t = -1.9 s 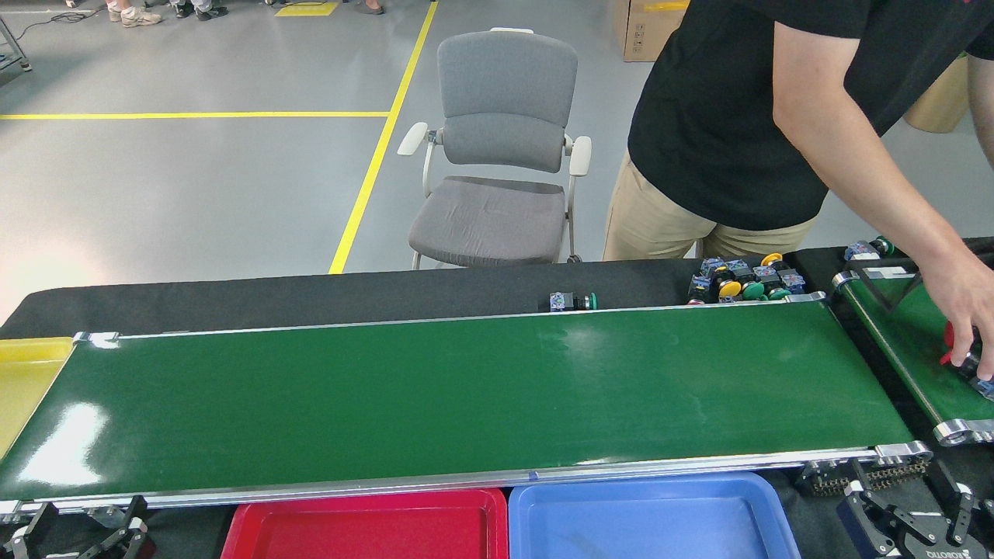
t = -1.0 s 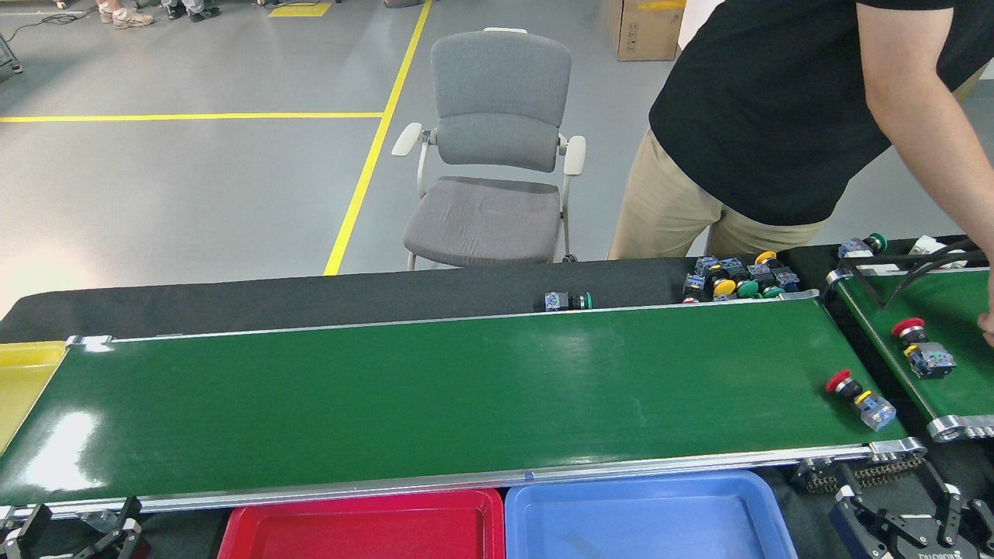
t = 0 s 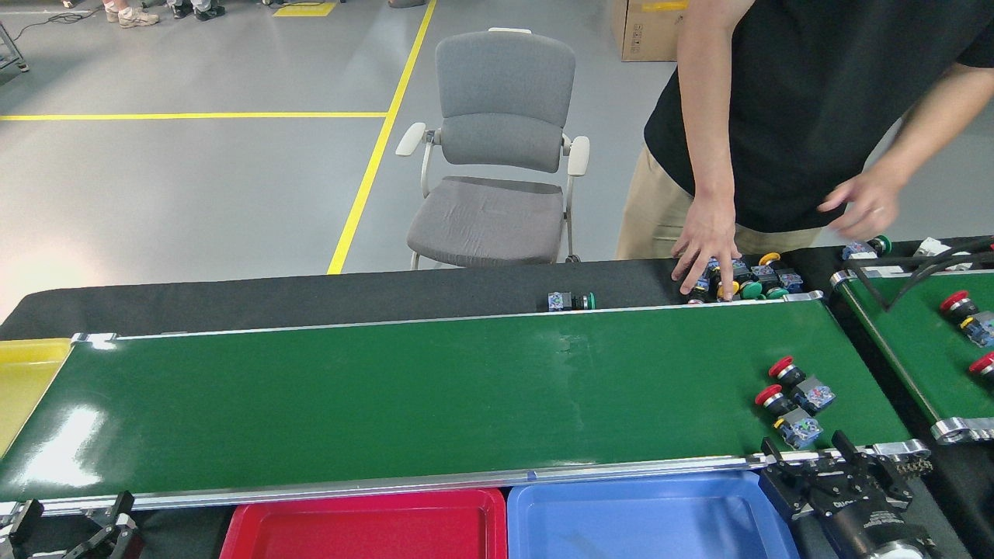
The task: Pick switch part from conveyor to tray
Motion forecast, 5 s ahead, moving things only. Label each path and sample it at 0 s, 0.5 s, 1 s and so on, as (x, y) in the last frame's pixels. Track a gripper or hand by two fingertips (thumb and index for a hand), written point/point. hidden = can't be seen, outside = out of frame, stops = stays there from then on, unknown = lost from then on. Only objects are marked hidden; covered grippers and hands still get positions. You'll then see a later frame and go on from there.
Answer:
red push-button switch: (789, 418) (758, 419) (731, 408) (556, 489) hidden hidden hidden hidden hidden hidden hidden
red push-button switch: (803, 387) (773, 388) (738, 384) (704, 389) (667, 391) (630, 393) (598, 396) (569, 397) (540, 400) (507, 402) (474, 403)
red push-button switch: (971, 320) (939, 322) (913, 326) (873, 340) (827, 346) (787, 346) (757, 348) (731, 352) (706, 355) (675, 357) (643, 358)
red push-button switch: (991, 377) (966, 384) (898, 408) (854, 421) (817, 422) (779, 422) (745, 425) (700, 419) (668, 414) (584, 434) hidden
green push-button switch: hidden hidden (991, 334) (975, 343) (934, 346) (853, 364) (810, 370) (783, 375) (756, 379) (724, 381) (693, 383)
red push-button switch: (697, 290) (678, 290) (838, 252) hidden (982, 351) (937, 351) (858, 370) (814, 377) (786, 380) (754, 382) (722, 384)
green push-button switch: hidden hidden hidden hidden hidden (986, 332) (960, 338) (927, 344) (853, 361) (802, 369) (771, 370)
yellow push-button switch: (722, 283) (696, 285) (857, 227) hidden hidden hidden hidden hidden (986, 349) (964, 353) (906, 371)
yellow push-button switch: (781, 272) (774, 273) (891, 207) hidden hidden hidden hidden hidden (992, 311) (975, 317) (945, 322)
green push-button switch: (741, 278) (727, 276) (719, 274) (721, 274) (719, 273) (712, 272) (599, 278) (739, 246) hidden hidden hidden
green push-button switch: (572, 301) (573, 301) (570, 301) (573, 301) (571, 301) (566, 301) (565, 301) (720, 263) hidden hidden hidden
hand on the left: (738, 258)/(727, 298) (702, 268)/(698, 296) (849, 217)/(857, 244) (971, 244)/(974, 268) outside (721, 247)/(680, 259) (609, 275)/(592, 289) (747, 233)/(734, 261) outside (888, 244)/(898, 259) (891, 249)/(900, 268)
hand on the right: (820, 208)/(831, 227) (761, 259)/(789, 280) (867, 213)/(908, 241) outside outside (798, 211)/(800, 233) (744, 266)/(747, 284) (955, 211)/(961, 227) outside (910, 245)/(963, 267) outside
robot's left gripper: (41, 502)/(125, 496) (43, 500)/(126, 494) (44, 501)/(127, 494) (43, 496)/(127, 489) (41, 502)/(124, 495) (55, 502)/(136, 497) (53, 498)/(134, 493) (54, 493)/(135, 488) stops
robot's right gripper: (835, 438)/(769, 444) (790, 421)/(731, 427) (742, 415)/(737, 416) (573, 444)/(541, 493) (577, 456)/(538, 507) (821, 502)/(759, 502) (797, 467)/(731, 469) (731, 439)/(675, 444) (705, 410)/(664, 413) (639, 409)/(638, 409) (493, 492)/outside

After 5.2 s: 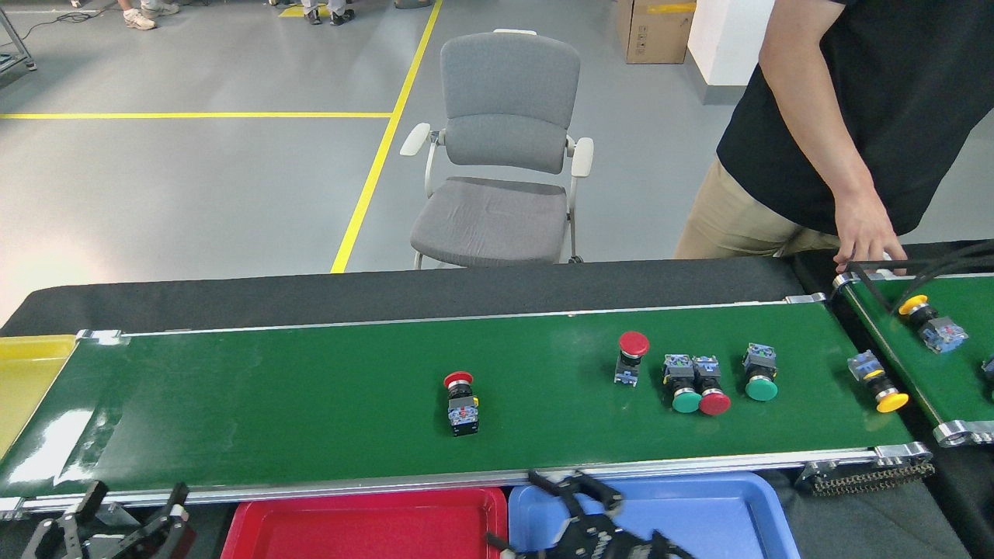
red push-button switch: (461, 404) (420, 405) (393, 405) (367, 400) (368, 434) (387, 525) (363, 548) (350, 552) (345, 554) (350, 549) (363, 542)
red push-button switch: (631, 359) (590, 360) (563, 361) (534, 362) (509, 363) (482, 363) (452, 365) (413, 367) (374, 368) (355, 369) (373, 387)
green push-button switch: (682, 384) (641, 384) (614, 385) (589, 384) (561, 398) (506, 435) (457, 523) hidden hidden hidden hidden
red push-button switch: (710, 385) (670, 385) (641, 387) (615, 385) (586, 394) (533, 426) (472, 517) (450, 545) (446, 545) (450, 543) (461, 539)
green push-button switch: (760, 371) (722, 371) (695, 373) (667, 374) (648, 374) (624, 373) (597, 374) (557, 374) (520, 376) (494, 375) (474, 373)
yellow push-button switch: (878, 382) (820, 387) (792, 390) (763, 393) (739, 400) (712, 402) (684, 403) (644, 404) (603, 402) (578, 402) (566, 399)
yellow push-button switch: (932, 323) (906, 326) (872, 343) (854, 364) (838, 377) (812, 380) (784, 382) (745, 380) (704, 377) (677, 376) (658, 376)
green push-button switch: (992, 376) (953, 374) (892, 384) (822, 393) (800, 401) (772, 404) (744, 406) (705, 406) (663, 402) (634, 394) (619, 389)
green push-button switch: hidden hidden (983, 338) (958, 347) (924, 364) (868, 383) (833, 391) (793, 389) (751, 387) (724, 389) (703, 394)
green push-button switch: hidden hidden hidden (987, 332) (962, 347) (921, 354) (883, 351) (841, 346) (802, 345) (777, 347) (761, 354)
white circuit breaker with red lever: hidden (823, 202) (822, 207) (864, 212) (924, 256) (973, 333) (964, 355) (921, 354) (862, 368) (837, 371) (820, 380)
green push-button switch: hidden hidden hidden hidden hidden hidden hidden (977, 387) (905, 404) (867, 472) hidden
red push-button switch: hidden hidden hidden hidden hidden hidden hidden hidden (987, 359) (953, 371) (874, 391)
hand on the left: (893, 253)/(902, 273) (843, 187)/(831, 221) (846, 190)/(835, 222) (885, 192)/(882, 221) (923, 208)/(926, 230) outside (992, 227)/(991, 255) (972, 274)/(970, 295) (814, 188)/(801, 215) (716, 181)/(701, 197) (735, 208)/(727, 225)
hand on the right: outside (836, 225)/(856, 256) outside outside outside outside outside outside outside outside (910, 197)/(907, 228)
robot's left gripper: (111, 484)/(186, 487) (293, 425)/(360, 440) (335, 418)/(397, 431) (331, 400)/(388, 409) (373, 400)/(374, 400) (379, 507)/(428, 556) (173, 476)/(245, 483) (208, 464)/(276, 479) (325, 376)/(381, 398) (345, 361)/(363, 365) (380, 371)/(381, 371)
robot's right gripper: (541, 473)/(498, 530) (787, 468)/(723, 463) (686, 399)/(625, 408) (630, 388)/(573, 400) (600, 372)/(592, 374) (552, 388)/(547, 390) (479, 453)/(428, 511) (710, 465)/(642, 469) (696, 423)/(628, 426) (614, 409)/(554, 418) (573, 402)/(572, 402)

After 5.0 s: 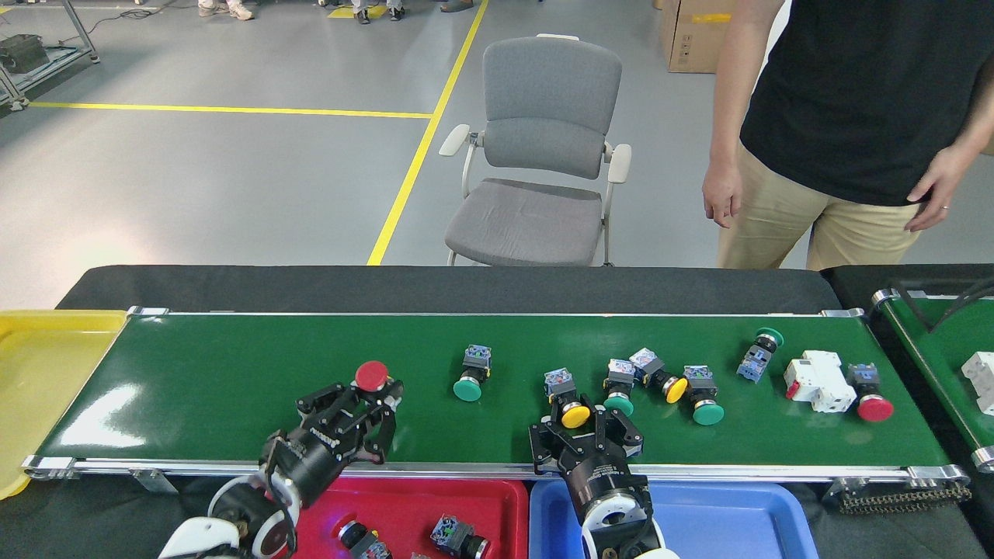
red push-button switch: (374, 388) (374, 525) hidden hidden hidden hidden hidden hidden hidden hidden hidden
red push-button switch: (461, 539) (463, 541) (464, 554) (463, 557) (463, 557) (471, 556) (477, 555) (478, 555) (473, 556) (467, 557) (463, 557)
green push-button switch: (472, 373) (443, 374) (408, 375) (372, 377) (337, 377) (317, 373) (318, 371) (344, 460) hidden hidden hidden
yellow push-button switch: (565, 399) (486, 470) (448, 513) (438, 521) (436, 520) (444, 515) (450, 513) (450, 513) (444, 517) (436, 520) (431, 520)
yellow push-button switch: (657, 376) (629, 377) (595, 377) (557, 377) (521, 376) (498, 369) (481, 364) (455, 365) (417, 367) (374, 370) (336, 373)
green push-button switch: (618, 388) (590, 391) (555, 391) (517, 391) (481, 391) (457, 387) (439, 386) (412, 386) (372, 389) (328, 393) (289, 396)
green push-button switch: (702, 394) (673, 396) (638, 397) (600, 395) (563, 394) (539, 391) (516, 401) (452, 479) (410, 543) (404, 555) (400, 556)
green push-button switch: (760, 354) (733, 357) (700, 357) (663, 355) (627, 353) (604, 353) (587, 355) (562, 355) (524, 355) (482, 356) (444, 357)
white circuit breaker with red lever: (818, 380) (792, 383) (758, 384) (719, 381) (681, 378) (656, 379) (638, 381) (611, 382) (572, 381) (529, 380) (489, 380)
red push-button switch: (868, 393) (842, 397) (805, 394) (766, 390) (728, 388) (703, 389) (685, 392) (658, 393) (618, 391) (575, 390) (534, 390)
white circuit breaker: (989, 382) (946, 395) (862, 399) (812, 396) (771, 393) (745, 396) (728, 400) (700, 401) (660, 399) (615, 396) (574, 394)
red push-button switch: hidden hidden (988, 370) (933, 380) (855, 395) (827, 402) (810, 408) (784, 409) (744, 406) (698, 402) (657, 400)
green push-button switch: hidden hidden hidden hidden hidden (989, 367) (950, 387) (890, 393) (835, 387) (789, 381) (748, 377)
hand on the left: (736, 210)/(728, 227) (755, 163)/(745, 174) (792, 192)/(779, 209) (770, 202)/(761, 217) (737, 163)/(729, 177) (847, 71)/(861, 83) (896, 3)/(921, 14) (803, 33)/(809, 53) (736, 39)/(747, 70) (727, 25)/(749, 62) (719, 24)/(741, 61)
hand on the right: (910, 197)/(907, 228) outside outside outside (919, 159)/(925, 179) outside (870, 0)/(850, 19) (906, 108)/(894, 125) (881, 190)/(872, 210) (845, 193)/(841, 210) (847, 193)/(853, 202)
robot's left gripper: (386, 376)/(386, 376) (363, 504)/(407, 557) (183, 468)/(251, 477) (228, 437)/(294, 451) (278, 377)/(335, 390) (293, 353)/(335, 357) (321, 361)/(330, 362) (356, 437)/(385, 463) (303, 495)/(354, 539) (139, 502)/(215, 501) (240, 421)/(299, 441)
robot's right gripper: (573, 402)/(572, 402) (509, 452)/(472, 476) (512, 462)/(454, 509) (753, 490)/(683, 486) (602, 406)/(542, 423) (560, 381)/(514, 396) (525, 382)/(521, 384) (483, 479)/(425, 529) (605, 439)/(538, 466) (793, 495)/(719, 486) (695, 415)/(629, 420)

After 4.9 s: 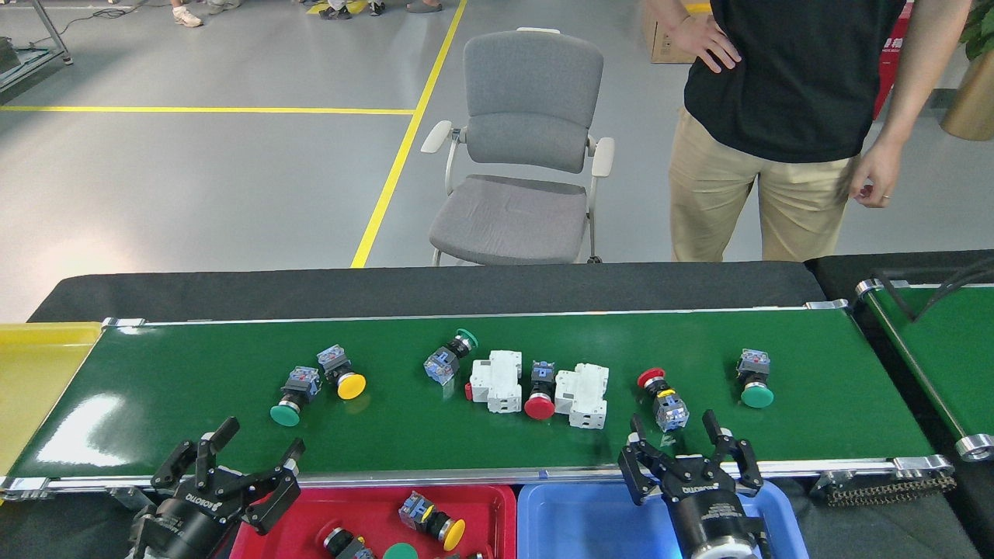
red push-button switch: (348, 548) (345, 547) (345, 547) (347, 545) (345, 545) (328, 550) (310, 557) (303, 557) hidden (303, 557) (317, 548)
yellow push-button switch: (432, 520) (429, 519) (430, 519) (432, 519) (426, 522) (392, 533) (377, 539) (369, 542) (343, 552) (367, 543) (384, 537)
yellow push-button switch: (342, 373) (307, 373) (282, 371) (265, 370) (237, 371) (186, 383) (128, 400) (84, 412) (11, 441) (60, 413) (193, 437)
green push-button switch: (295, 396) (261, 396) (244, 398) (337, 513) (375, 554) (359, 556) (347, 557) (342, 557) hidden (342, 557) (353, 557)
green push-button switch: (401, 556) (399, 554) (399, 554) (406, 554) (407, 555) (394, 557) (381, 557) (374, 557) hidden (373, 557) (385, 557)
green push-button switch: (450, 357) (416, 357) (387, 359) (362, 359) (331, 359) (281, 367) (225, 381) (182, 389) (111, 413) (121, 391) (138, 374)
white circuit breaker with red lever: (495, 380) (461, 380) (431, 380) (403, 382) (370, 383) (322, 391) (268, 402) (226, 411) (150, 438) (163, 417) (179, 397)
red push-button switch: (540, 390) (504, 390) (474, 390) (445, 391) (411, 392) (363, 398) (310, 409) (268, 417) (195, 441) (195, 427) (202, 413)
white circuit breaker: (581, 394) (545, 394) (513, 394) (485, 396) (452, 397) (405, 403) (352, 410) (311, 417) (241, 438) (239, 428) (242, 422)
red push-button switch: (663, 401) (626, 399) (601, 401) (521, 443) (465, 509) (437, 529) (422, 534) (415, 535) (393, 541) (412, 536) (428, 533)
green push-button switch: (755, 377) (717, 376) (687, 377) (660, 380) (628, 380) (580, 379) (529, 379) (489, 382) (424, 390) (416, 390) (402, 391)
hand on the left: (719, 23)/(741, 61) (718, 25)/(739, 62) (721, 25)/(743, 62) (724, 25)/(747, 62) (726, 24)/(749, 62) (697, 23)/(719, 60) (659, 20)/(682, 56) (644, 22)/(668, 56) (590, 22)/(615, 56) (628, 22)/(651, 57) (658, 22)/(682, 59)
hand on the right: (853, 193)/(859, 202) (820, 194)/(823, 203) (819, 193)/(822, 202) (834, 195)/(834, 204) (840, 191)/(836, 207) (811, 186)/(806, 201) (773, 181)/(769, 194) (758, 177)/(755, 190) (709, 170)/(706, 183) (742, 176)/(739, 187) (770, 184)/(767, 195)
robot's left gripper: (236, 425)/(297, 444) (230, 393)/(286, 403) (255, 395)/(258, 395) (315, 497)/(361, 548) (200, 481)/(268, 489) (115, 480)/(191, 471) (55, 436)/(132, 423) (76, 429)/(147, 416) outside/(34, 440) (31, 427)/(47, 422) (229, 427)/(247, 432)
robot's right gripper: (709, 418)/(642, 421) (659, 403)/(604, 409) (609, 399)/(602, 401) (548, 430)/(538, 436) (491, 473)/(434, 529) (627, 434)/(557, 450) (733, 470)/(661, 473) (752, 486)/(680, 488) (737, 476)/(667, 483) (739, 475)/(669, 481) (793, 455)/(721, 460)

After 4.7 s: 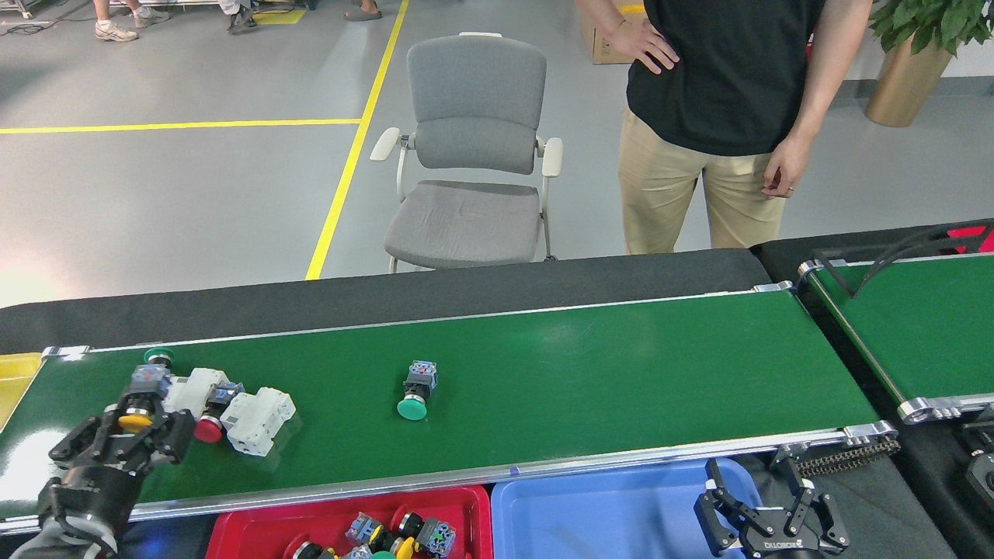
red push-button switch: (312, 554) (323, 541) (334, 529) (347, 524) (338, 529) (327, 533) (327, 532) (339, 526) (349, 521) (352, 520) (360, 517)
yellow push-button switch: (381, 537) (387, 537) (391, 537) (390, 538) (382, 540) (373, 543) (373, 544) (383, 539) (392, 535) (396, 534) (403, 533)
yellow push-button switch: (143, 401) (242, 474) (322, 533) (325, 533) (316, 537) (306, 543) (306, 543) (318, 536) (328, 532) (330, 531) (338, 527)
green push-button switch: (152, 373) (124, 375) (96, 378) (65, 381) (16, 393) hidden hidden hidden hidden hidden (0, 387)
white circuit breaker with red lever: (194, 396) (163, 399) (133, 401) (102, 404) (51, 417) (15, 429) hidden hidden hidden hidden (3, 404)
red push-button switch: (217, 411) (186, 414) (156, 416) (123, 420) (72, 431) (28, 436) (5, 434) (0, 427) (1, 423) (2, 422) (12, 417)
white circuit breaker: (258, 421) (227, 423) (196, 424) (164, 428) (114, 439) (60, 454) (55, 447) (214, 405) (461, 444) (565, 517) (579, 538)
red push-button switch: (426, 533) (431, 533) (435, 533) (435, 533) (428, 535) (418, 538) (418, 538) (428, 533) (437, 530) (440, 529) (447, 529)
green push-button switch: (416, 390) (388, 392) (359, 395) (328, 399) (283, 406) (235, 417) (200, 422) (184, 416) (163, 411) (134, 413) (112, 407)
hand on the left: (655, 22)/(679, 59) (661, 22)/(685, 59) (667, 22)/(690, 59) (666, 22)/(690, 59) (649, 21)/(673, 57) (630, 21)/(654, 56) (628, 22)/(651, 57) (648, 23)/(671, 59) (666, 23)/(689, 61) (669, 23)/(693, 61) (682, 25)/(705, 63)
hand on the right: (766, 183)/(763, 194) (775, 184)/(772, 195) (783, 185)/(780, 196) (782, 186)/(779, 197) (767, 183)/(764, 195) (747, 179)/(743, 191) (744, 179)/(740, 190) (765, 182)/(761, 194) (780, 185)/(777, 197) (784, 186)/(781, 198) (796, 190)/(792, 202)
robot's left gripper: (131, 391)/(146, 390) (283, 512)/(336, 546) (193, 500)/(258, 521) (61, 520)/(142, 520) (56, 487)/(129, 493) (27, 471)/(99, 468) (46, 464)/(55, 462) (163, 413)/(170, 414) (468, 453)/(474, 458) (528, 498)/(584, 557) (289, 430)/(358, 445)
robot's right gripper: (786, 466)/(714, 465) (799, 446)/(727, 454) (805, 439)/(734, 447) (794, 439)/(725, 450) (793, 438)/(724, 450) (791, 438)/(723, 450) (785, 437)/(718, 452) (821, 432)/(751, 442) (862, 429)/(789, 434) (867, 429)/(793, 433) (894, 430)/(817, 431)

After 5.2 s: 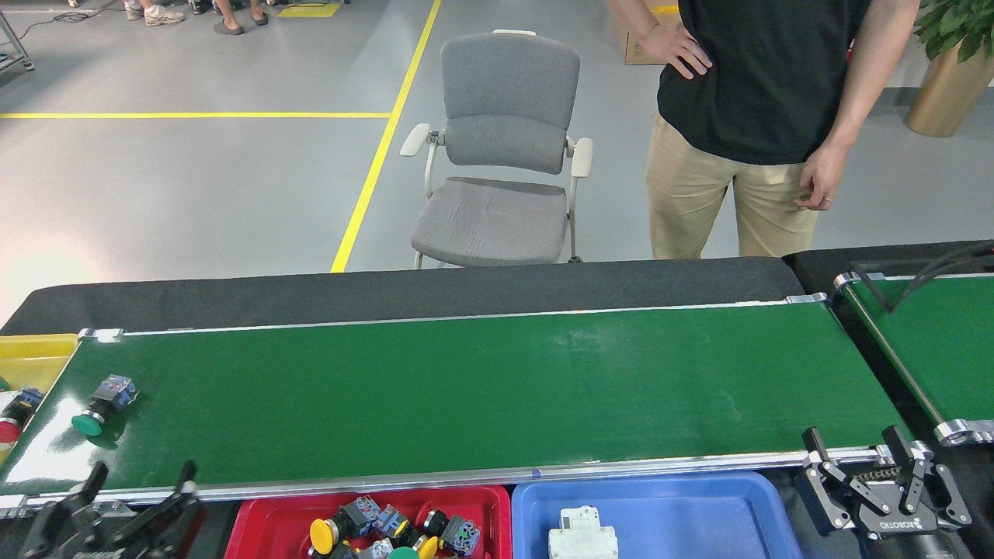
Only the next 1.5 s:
green push-button switch: (106, 404) (74, 404) (42, 406) (30, 404)
hand on the left: (688, 26)/(711, 64) (689, 26)/(712, 64) (682, 27)/(703, 64) (673, 30)/(685, 65)
robot's left gripper: (134, 456)/(213, 458) (85, 524)/(163, 523) (59, 513)/(140, 506) (61, 503)/(141, 500)
robot's right gripper: (893, 431)/(816, 431) (881, 447)/(807, 447) (878, 450)/(804, 451) (873, 455)/(799, 455)

